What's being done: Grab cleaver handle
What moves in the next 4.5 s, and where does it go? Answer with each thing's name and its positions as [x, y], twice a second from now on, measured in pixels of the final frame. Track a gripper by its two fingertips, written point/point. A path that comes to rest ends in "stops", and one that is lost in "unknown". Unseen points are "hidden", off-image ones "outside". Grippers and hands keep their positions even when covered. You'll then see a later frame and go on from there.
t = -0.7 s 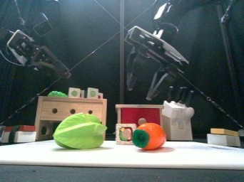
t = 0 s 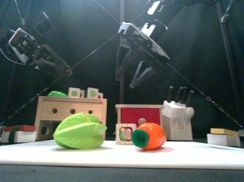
toy cleaver with black handle: [169, 103] [169, 103] [169, 103] [169, 103] [169, 103] [169, 103] [169, 102] [170, 101] [170, 97] [171, 91]
left gripper: [72, 72]/[70, 75] [71, 73]/[69, 76] [71, 74]/[69, 77] [70, 75]/[68, 78] [70, 75]/[68, 78] stops
right gripper: [117, 80]/[132, 88] [132, 69]/[146, 76] [148, 71]/[161, 76] [164, 89]/[177, 90] [166, 92]/[175, 93] [167, 96]/[173, 96] [168, 96]/[172, 96] [168, 94]/[172, 94] [168, 89]/[172, 89] [169, 82]/[173, 82]

